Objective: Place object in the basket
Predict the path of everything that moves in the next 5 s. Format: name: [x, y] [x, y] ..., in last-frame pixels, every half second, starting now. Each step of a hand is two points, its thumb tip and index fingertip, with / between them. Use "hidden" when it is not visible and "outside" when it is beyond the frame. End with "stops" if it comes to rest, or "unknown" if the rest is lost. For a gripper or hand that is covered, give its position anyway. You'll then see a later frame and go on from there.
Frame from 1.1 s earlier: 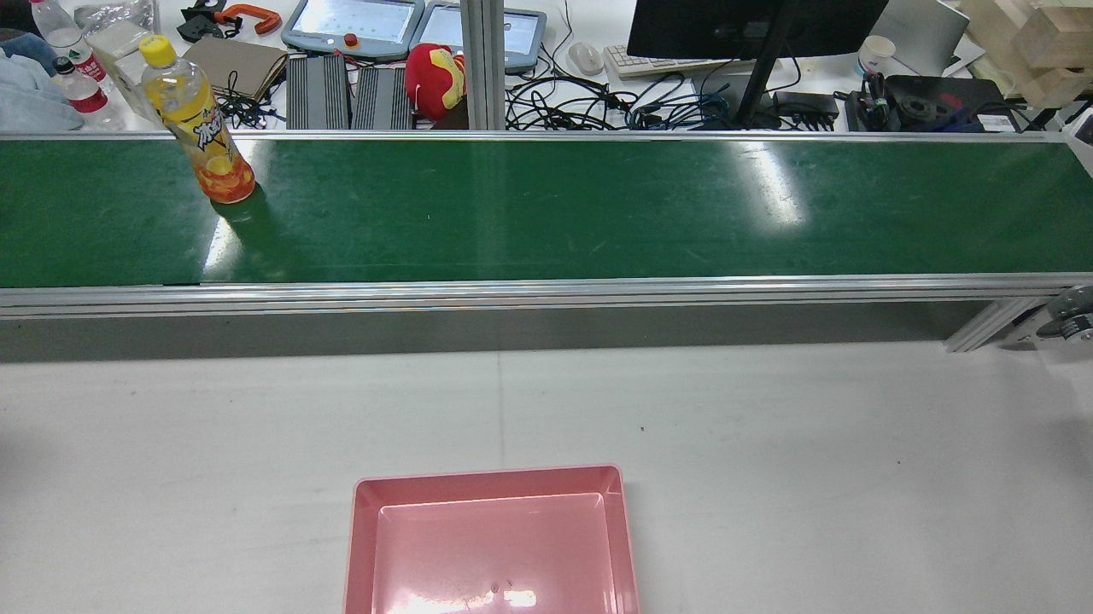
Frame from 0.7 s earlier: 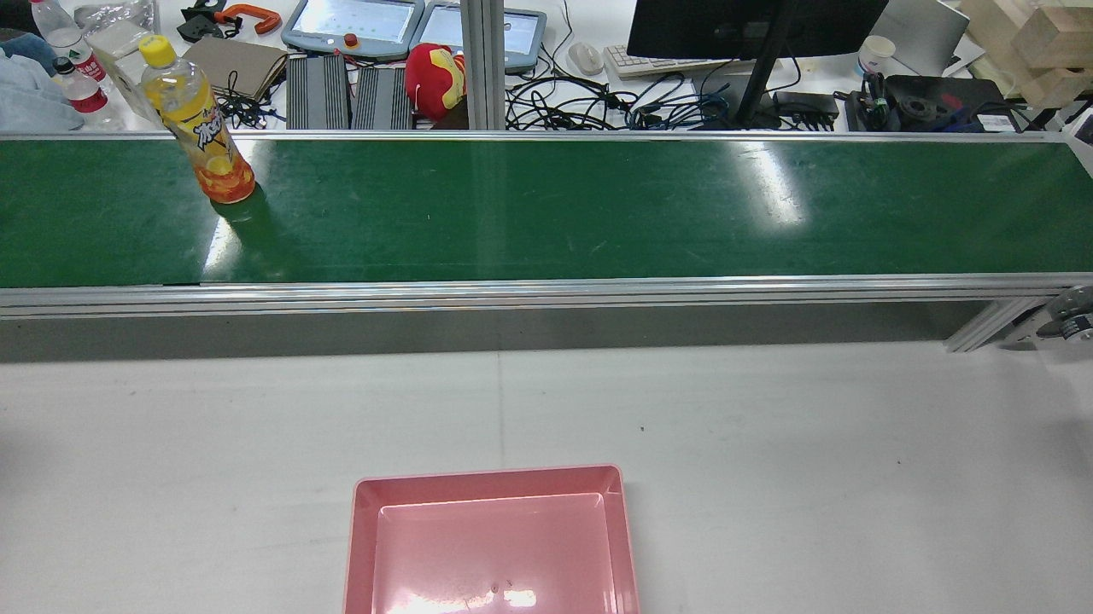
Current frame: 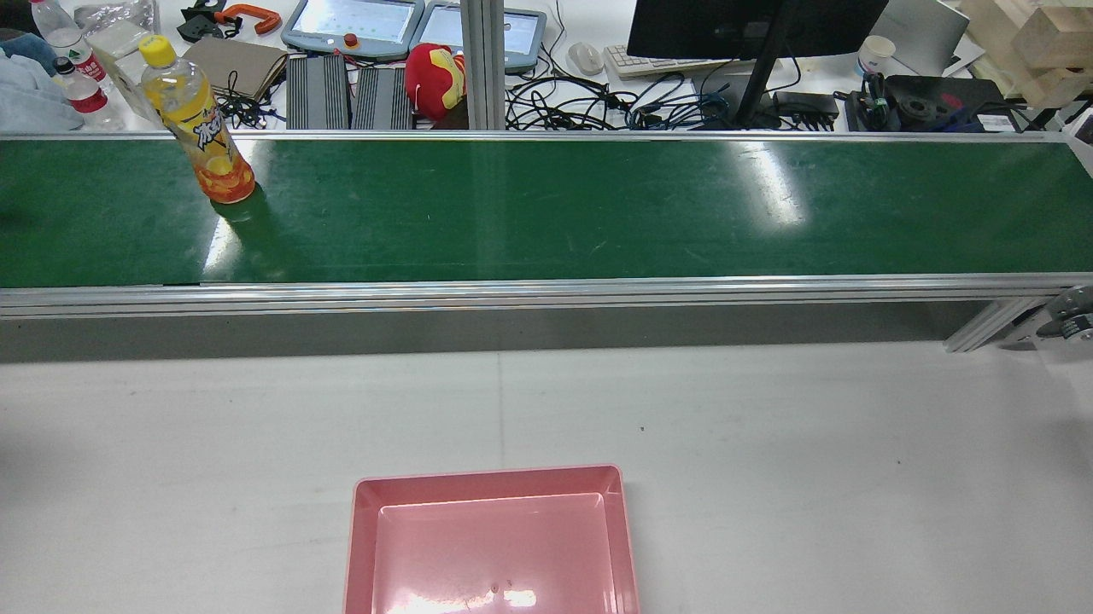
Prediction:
yellow-capped iced tea bottle: [200, 125] [200, 125] [200, 125] [200, 125] [200, 125] [203, 125] [209, 125] [201, 127] [185, 120] [223, 145] [324, 236]
five-fingered robot hand: outside [6, 165]/[39, 44] [64, 162]/[94, 41] [92, 168]/[119, 42] [134, 173]/[158, 54] [176, 172]/[203, 61] [214, 168]/[248, 64] [234, 148]/[250, 112] [203, 135]/[215, 127] [236, 163]/[250, 155] [328, 265]/[344, 257]

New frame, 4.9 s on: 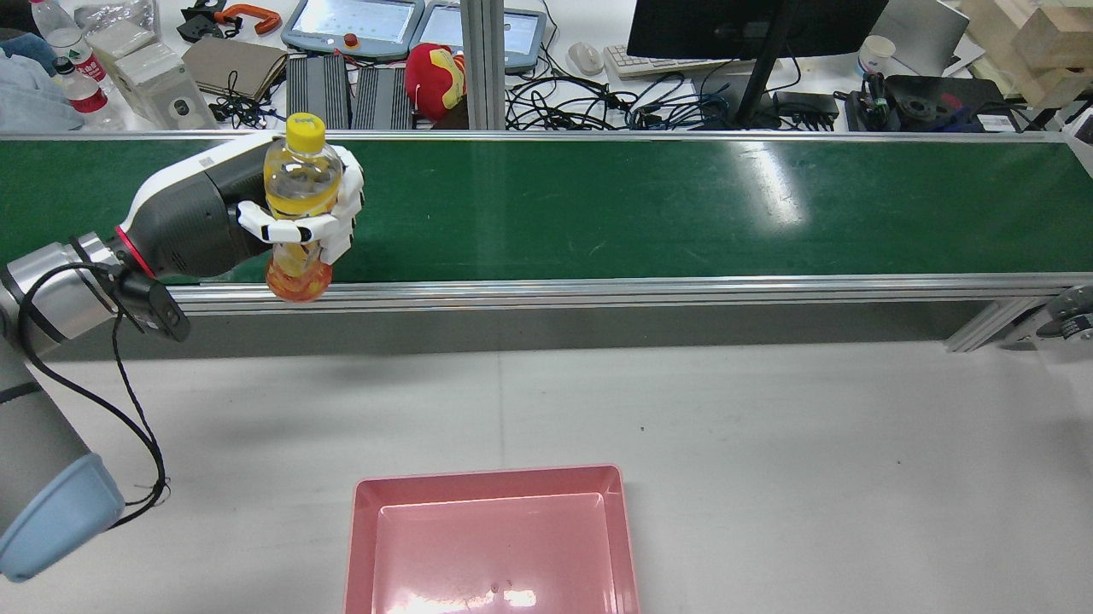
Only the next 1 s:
yellow-capped iced tea bottle: [302, 206] [440, 399] [494, 489]
five-fingered robot hand: [307, 234]/[323, 225] [440, 438]/[457, 428] [496, 536]/[515, 527]

